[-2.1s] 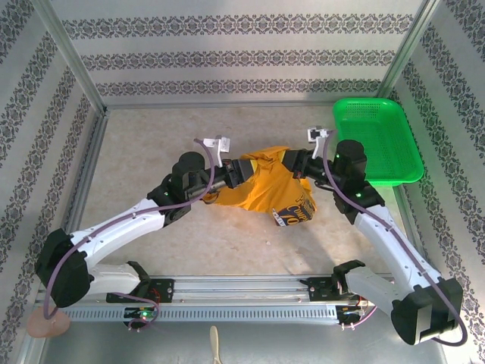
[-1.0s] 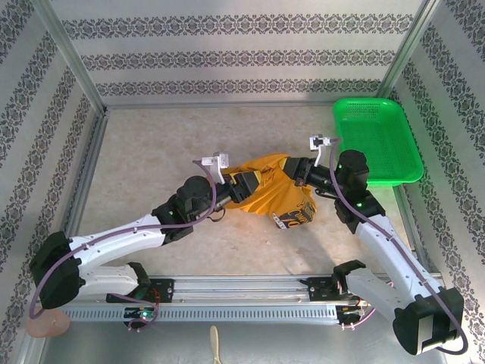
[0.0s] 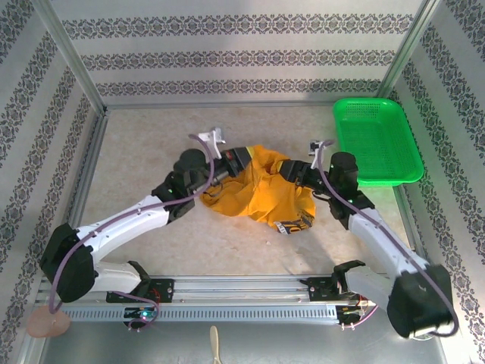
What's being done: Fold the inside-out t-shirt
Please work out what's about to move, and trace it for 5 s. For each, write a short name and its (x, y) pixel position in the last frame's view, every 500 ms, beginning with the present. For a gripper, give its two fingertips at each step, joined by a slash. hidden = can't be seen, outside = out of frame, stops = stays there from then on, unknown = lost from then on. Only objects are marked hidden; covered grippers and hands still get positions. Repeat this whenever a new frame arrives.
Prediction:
robot's left gripper: (253, 150)/(253, 150) (248, 135)/(249, 135) (248, 137)/(248, 137) (248, 137)/(248, 137) (244, 140)/(246, 137) (243, 165)/(256, 169) (252, 170)/(271, 175) (246, 158)/(247, 158) (247, 175)/(247, 175) (249, 180)/(249, 180) (238, 186)/(238, 186)
robot's right gripper: (278, 163)/(285, 165) (286, 167)/(294, 165) (247, 169)/(258, 161) (245, 158)/(251, 154) (257, 150)/(258, 150) (263, 137)/(263, 137) (263, 141)/(264, 141) (267, 136)/(268, 136) (263, 142)/(275, 146) (259, 166)/(272, 168) (257, 168)/(257, 168)

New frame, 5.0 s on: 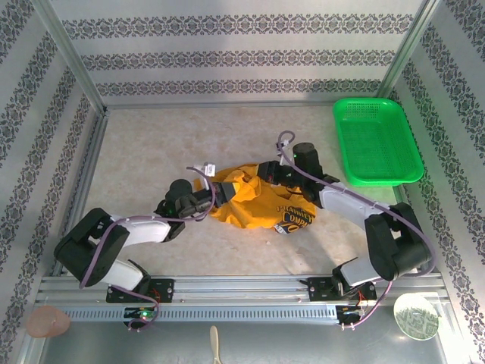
robot's left gripper: (239, 185)/(239, 185) (227, 196)/(231, 195) (217, 162)/(228, 158) (220, 181)/(236, 177) (223, 179)/(239, 175) (225, 175)/(242, 171) (233, 177)/(238, 176) (227, 161)/(228, 161) (237, 155)/(237, 155) (240, 154)/(240, 154) (220, 159)/(230, 157)
robot's right gripper: (256, 170)/(256, 170) (264, 170)/(264, 170) (264, 172)/(264, 172) (264, 174)/(264, 174) (264, 174)/(264, 174) (264, 174)/(264, 174) (264, 174)/(264, 174) (264, 177)/(265, 177) (264, 173)/(276, 173) (263, 163)/(268, 163) (266, 152)/(267, 152)

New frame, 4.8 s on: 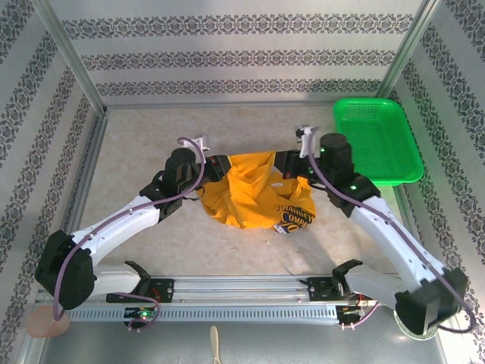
orange t-shirt: (256, 193) (257, 199) (257, 199) (257, 199) (258, 199) (262, 189) (272, 167) (277, 151) (281, 138) (220, 164) (219, 165)
robot's left gripper: (228, 159)/(231, 159) (218, 159)/(230, 158) (226, 183)/(238, 180) (231, 184)/(242, 181) (237, 175)/(237, 175) (227, 168)/(227, 168) (221, 146)/(231, 147) (260, 196)/(277, 202) (237, 150)/(259, 153) (212, 157)/(233, 155) (191, 179)/(213, 175)
robot's right gripper: (272, 156)/(272, 156) (264, 164)/(264, 164) (265, 166)/(266, 166) (266, 166)/(266, 166) (269, 169)/(269, 169) (277, 166)/(278, 166) (288, 109)/(288, 109) (293, 75)/(293, 75) (310, 23)/(310, 23) (235, 101)/(250, 106) (245, 192)/(263, 190)

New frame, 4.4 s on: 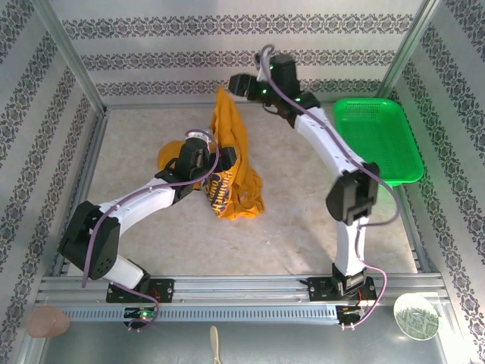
orange t-shirt: (221, 164) (219, 165) (218, 167) (219, 170) (229, 180) (234, 187) (235, 186) (243, 183) (244, 194) stops
robot's left gripper: (212, 154)/(232, 152) (195, 176)/(216, 172) (185, 182)/(206, 177) (183, 188)/(204, 182) (198, 192)/(217, 186) (229, 201)/(249, 207) (253, 201)/(265, 207) (243, 166)/(243, 166) (258, 200)/(258, 200) (262, 196)/(262, 196) (259, 190)/(259, 190)
robot's right gripper: (232, 81)/(244, 85) (243, 173)/(261, 172) (247, 210)/(264, 206) (253, 180)/(253, 180) (264, 158)/(265, 158) (276, 166)/(276, 167) (275, 163)/(275, 164) (289, 154)/(290, 154) (286, 186)/(300, 188) (263, 213)/(280, 212) (270, 200)/(271, 200)

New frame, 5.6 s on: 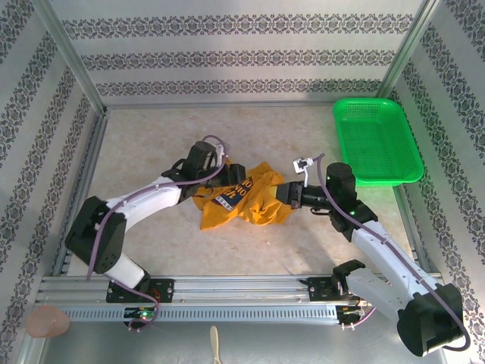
robot's left gripper: (235, 175)/(246, 174) (242, 196)/(258, 198) (263, 180)/(263, 180) (253, 175)/(253, 175) (254, 178)/(254, 178) (253, 175)/(253, 175) (240, 180)/(240, 180) (229, 167)/(242, 170) (245, 179)/(259, 189) (254, 172)/(268, 184) (261, 181)/(261, 181)
robot's right gripper: (269, 190)/(269, 190) (270, 183)/(271, 183) (277, 164)/(278, 164) (283, 184)/(288, 187) (284, 183)/(295, 184) (264, 187)/(271, 188) (280, 175)/(280, 175) (274, 181)/(274, 181) (274, 185)/(274, 185) (274, 187)/(274, 186) (278, 187)/(285, 187)

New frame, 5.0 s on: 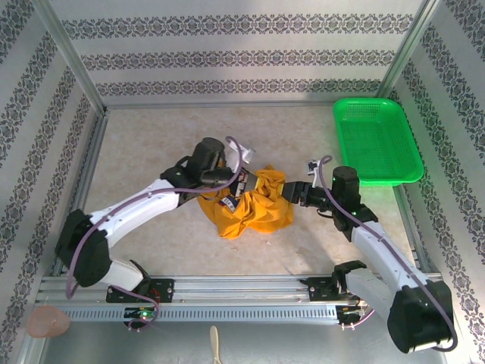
orange t-shirt: (246, 199) (247, 199) (246, 198) (247, 196) (248, 194) (249, 194) (249, 194) (249, 194) (246, 187) (244, 189) (248, 196)
robot's left gripper: (261, 181)/(261, 181) (258, 182)/(258, 182) (259, 179)/(259, 179) (244, 169)/(244, 169) (249, 162)/(251, 161) (254, 167)/(257, 167) (260, 169)/(264, 168) (267, 165)/(267, 165) (273, 134)/(273, 134) (262, 141)/(263, 141) (290, 159)/(295, 159)
robot's right gripper: (278, 187)/(285, 188) (289, 190)/(298, 190) (266, 190)/(277, 190) (270, 175)/(271, 175) (272, 175)/(272, 175) (274, 172)/(274, 172) (274, 171)/(274, 171) (276, 171)/(278, 170) (274, 193)/(282, 195) (276, 174)/(288, 171) (269, 179)/(272, 179)

